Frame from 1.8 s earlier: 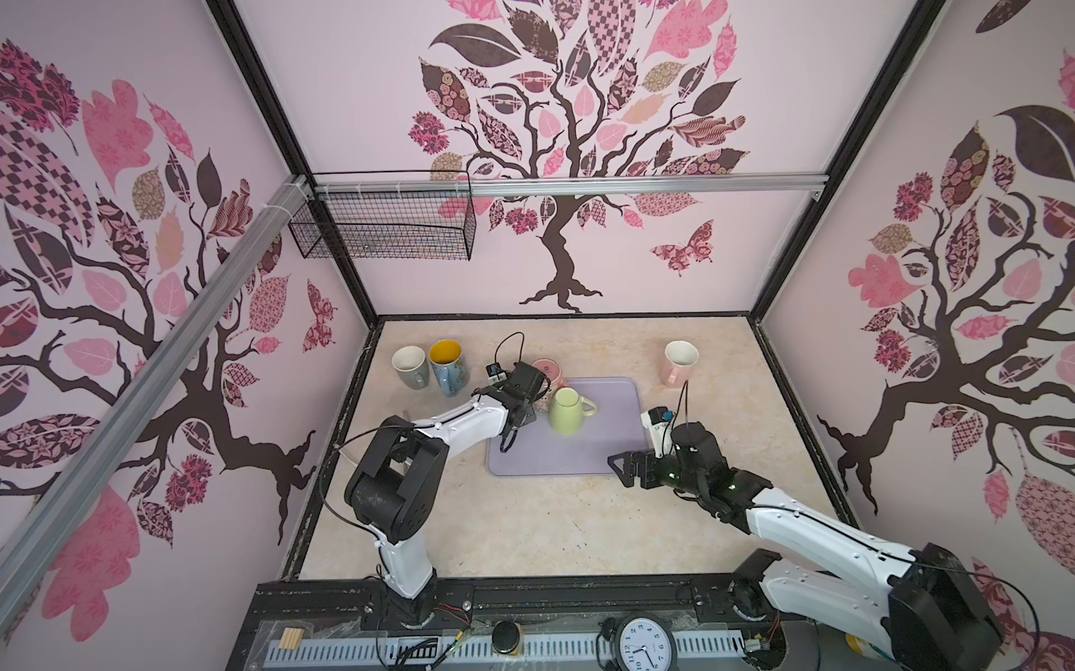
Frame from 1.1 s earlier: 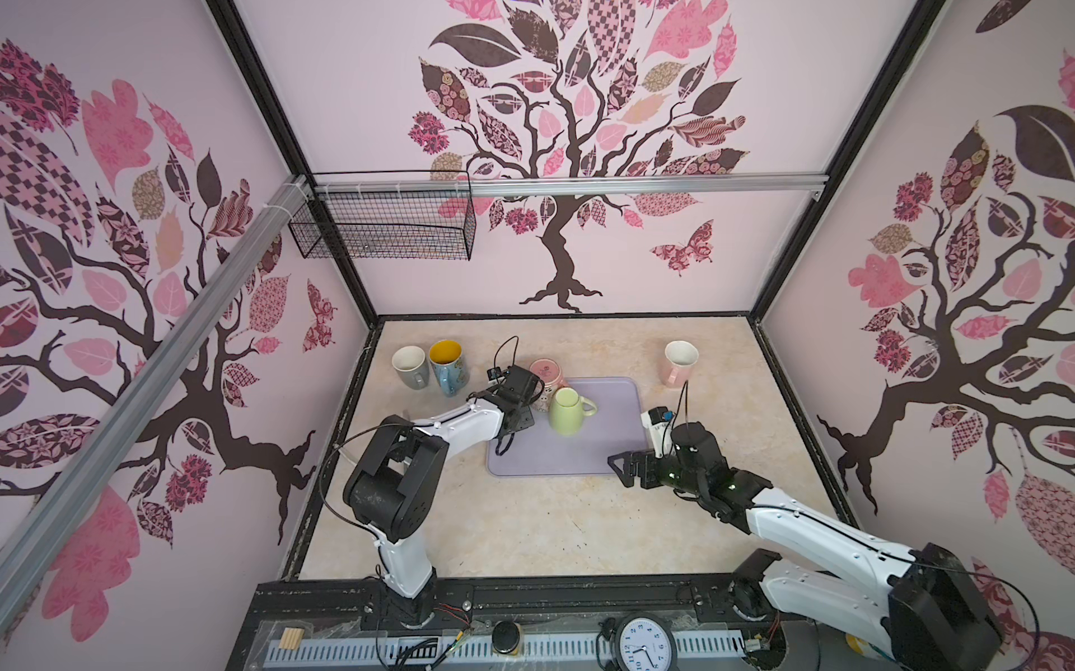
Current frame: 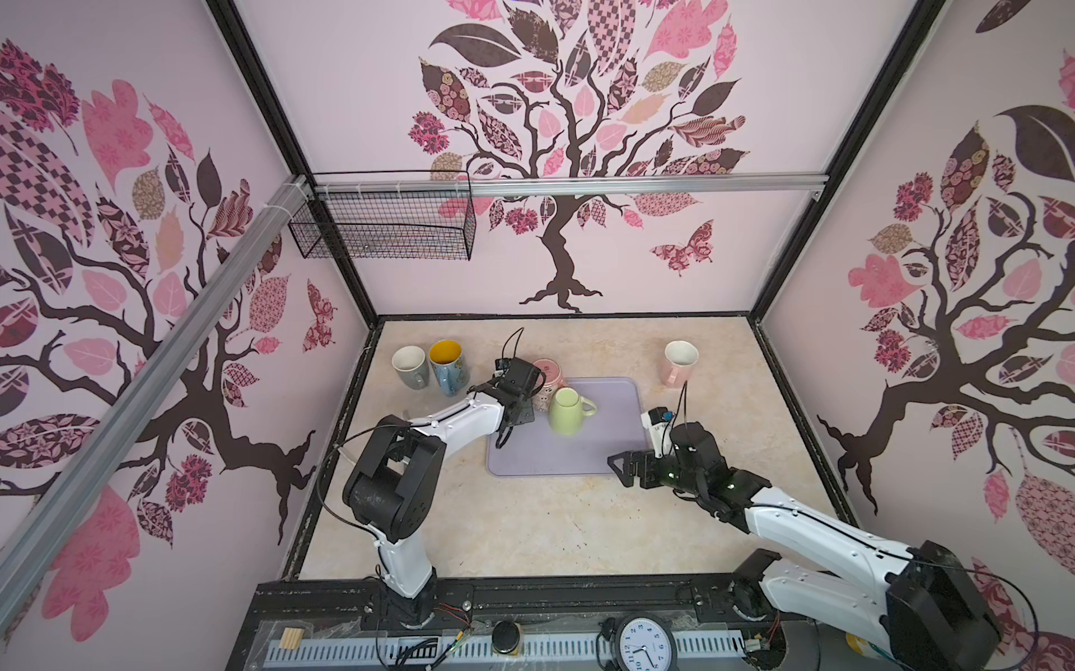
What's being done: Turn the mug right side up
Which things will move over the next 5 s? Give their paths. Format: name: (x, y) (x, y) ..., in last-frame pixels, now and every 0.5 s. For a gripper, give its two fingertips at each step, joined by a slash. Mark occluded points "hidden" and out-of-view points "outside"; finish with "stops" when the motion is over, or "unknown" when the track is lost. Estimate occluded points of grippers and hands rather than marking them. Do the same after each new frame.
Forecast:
dark teal mug: hidden hidden (514, 396) (517, 389) (516, 389) (519, 388) (544, 372) (565, 357) (569, 349) stops
robot's left gripper: (508, 411)/(514, 410) (505, 417)/(511, 416) (508, 417)/(515, 416) (526, 403)/(531, 401) (528, 404)/(531, 403) (532, 403)/(535, 402) (560, 383)/(563, 383) (579, 375)/(582, 374) (588, 364)/(590, 363) stops
robot's right gripper: (608, 461)/(639, 457) (607, 460)/(638, 456) (605, 458)/(635, 456) (599, 449)/(624, 450) (599, 448)/(623, 451) (597, 445)/(619, 447) (593, 443)/(608, 449) (591, 429)/(598, 436) (592, 415)/(594, 424) (593, 395)/(594, 403) (595, 389)/(596, 398)

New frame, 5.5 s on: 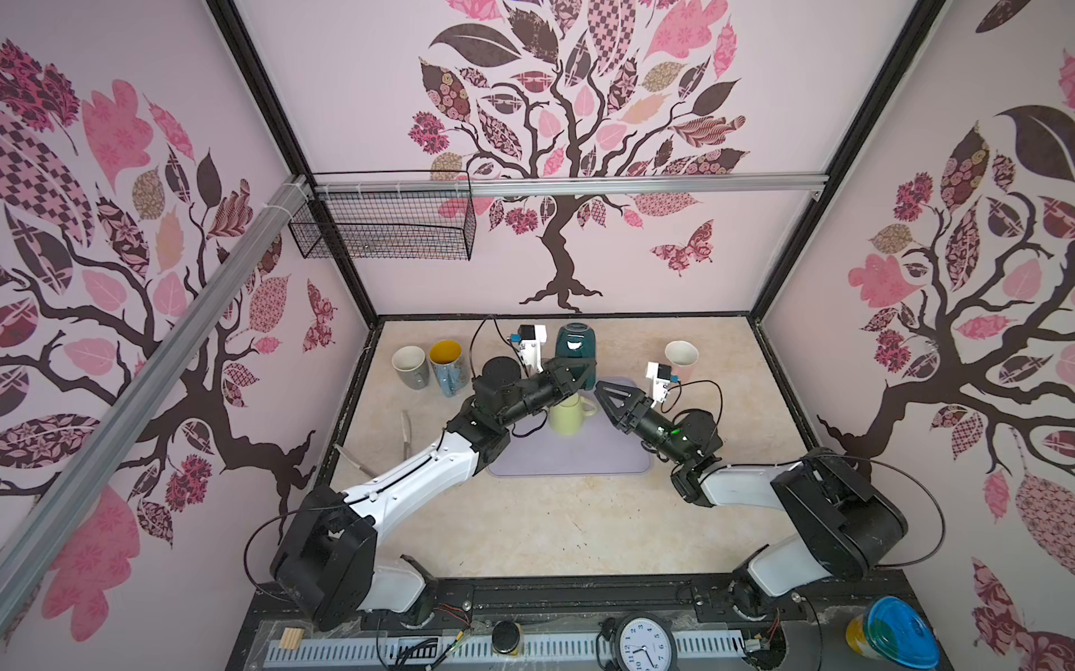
dark teal mug: (576, 349) (581, 354) (585, 357) (589, 357) (592, 356) (599, 356) (604, 362) (604, 372) (606, 381) (608, 384) (620, 387)
robot's left gripper: (593, 363)/(594, 362) (594, 362)/(595, 360) (600, 365)/(601, 364) (600, 365)/(600, 364) (602, 365)/(602, 364) (602, 370)/(603, 368) (606, 371)/(607, 369) (613, 400)/(622, 391) (611, 404)/(622, 392) (608, 407)/(623, 391) (600, 413)/(623, 394)
robot's right gripper: (599, 383)/(597, 390) (600, 377)/(596, 383) (600, 376)/(596, 381) (603, 374)/(601, 379) (606, 374)/(606, 376) (613, 377)/(613, 379) (619, 378)/(620, 379) (616, 382)/(616, 382) (615, 387)/(615, 388) (618, 389)/(619, 390) (630, 388)/(632, 388)

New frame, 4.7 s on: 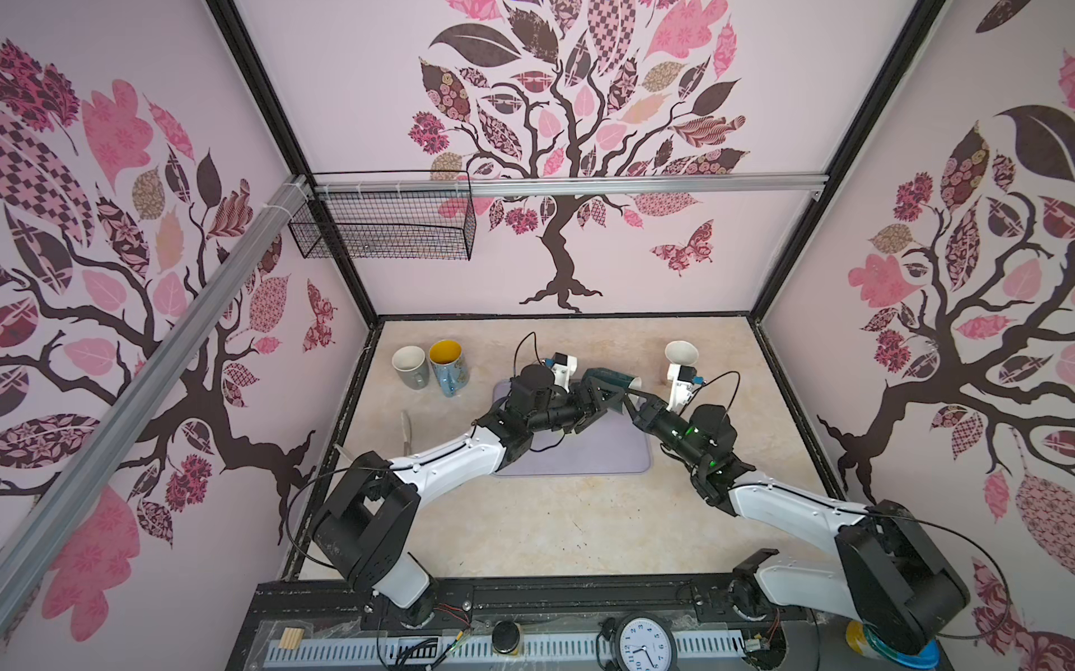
dark teal mug: (610, 384) (627, 389) (649, 393) (671, 396) (690, 397) (696, 384) (702, 371) (702, 368) (702, 366) stops
robot's left gripper: (606, 408)/(623, 392) (595, 410)/(619, 393) (581, 401)/(608, 387) (549, 387)/(580, 377) (520, 398)/(556, 392) (514, 405)/(551, 399) (513, 404)/(550, 399) (513, 403)/(550, 398) (512, 402)/(549, 398) (516, 414)/(555, 408) (520, 412)/(561, 408)
robot's right gripper: (622, 389)/(623, 389) (634, 390)/(635, 391) (646, 385)/(649, 386) (666, 383)/(668, 384) (686, 392)/(689, 393) (704, 378)/(707, 379) (699, 361)/(702, 362) (691, 354)/(702, 356) (678, 352)/(717, 359) (646, 384)/(680, 392) (620, 397)/(649, 398)

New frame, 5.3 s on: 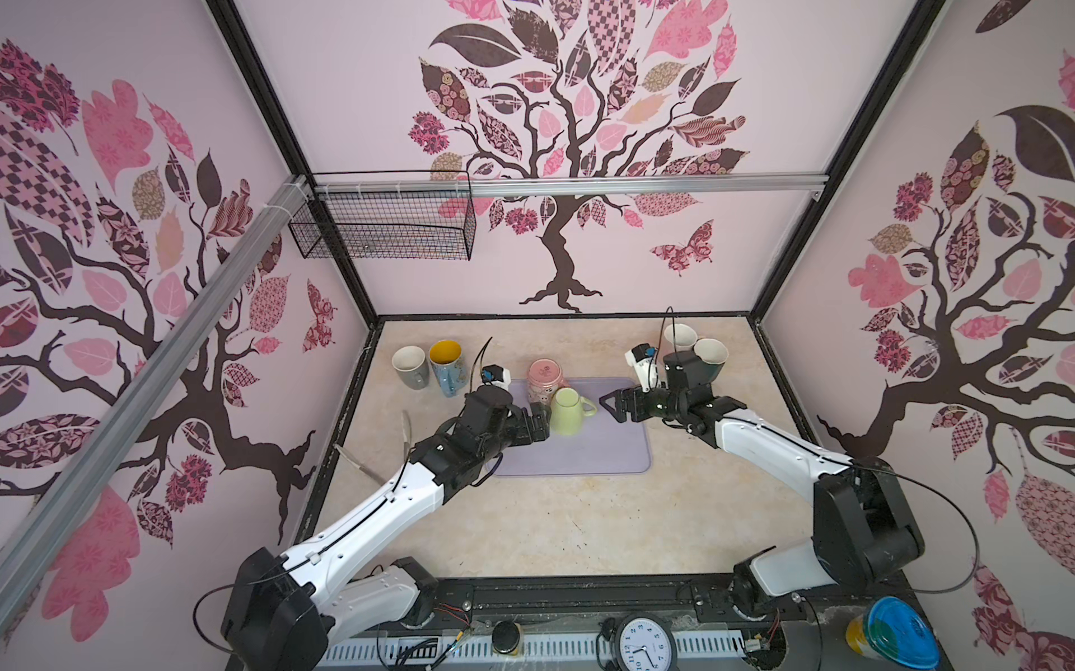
robot's left gripper: (510, 416)/(550, 411) (498, 429)/(537, 423) (498, 425)/(536, 418) (495, 424)/(533, 419) (493, 424)/(531, 419) (490, 426)/(529, 420) (486, 427)/(525, 421) stops
robot's right gripper: (600, 401)/(626, 393) (592, 410)/(614, 394) (588, 416)/(607, 398) (582, 419)/(598, 400) (578, 423)/(594, 404) (577, 439)/(591, 420) (576, 431)/(590, 411) (572, 422)/(589, 404) (573, 420)/(589, 404) (567, 426)/(580, 410) (567, 422)/(576, 409)

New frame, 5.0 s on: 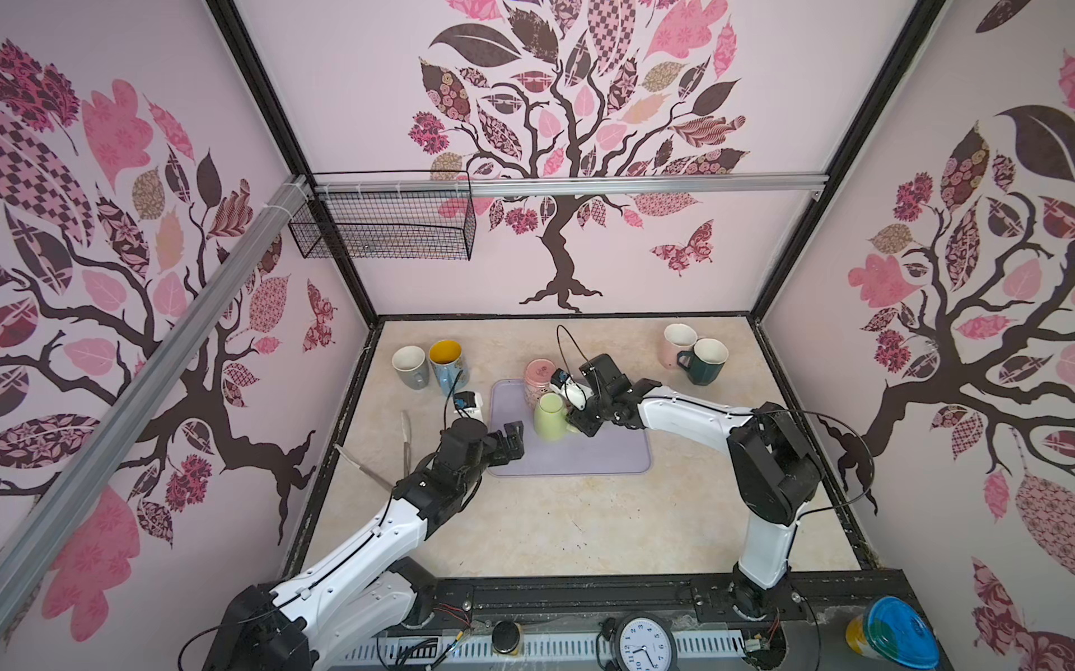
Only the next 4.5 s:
light green mug: (553, 416) (548, 416) (547, 417) (545, 418) (545, 419) (550, 423) (560, 421) (570, 407) (582, 392) (593, 386)
robot's left gripper: (483, 431)/(522, 425) (483, 431)/(522, 425) (483, 432)/(522, 425) (483, 432)/(523, 426) (483, 432)/(523, 426) (484, 433)/(523, 427) (485, 435)/(524, 428) (485, 434)/(524, 428) (487, 434)/(525, 427) (506, 435)/(541, 430)
robot's right gripper: (567, 422)/(576, 409) (564, 425)/(572, 412) (564, 424)/(569, 416) (565, 423)/(568, 418) (565, 426)/(569, 421) (568, 436)/(572, 433) (575, 438)/(580, 435) (590, 419)/(594, 417) (594, 409)/(599, 408) (603, 404)/(608, 403)

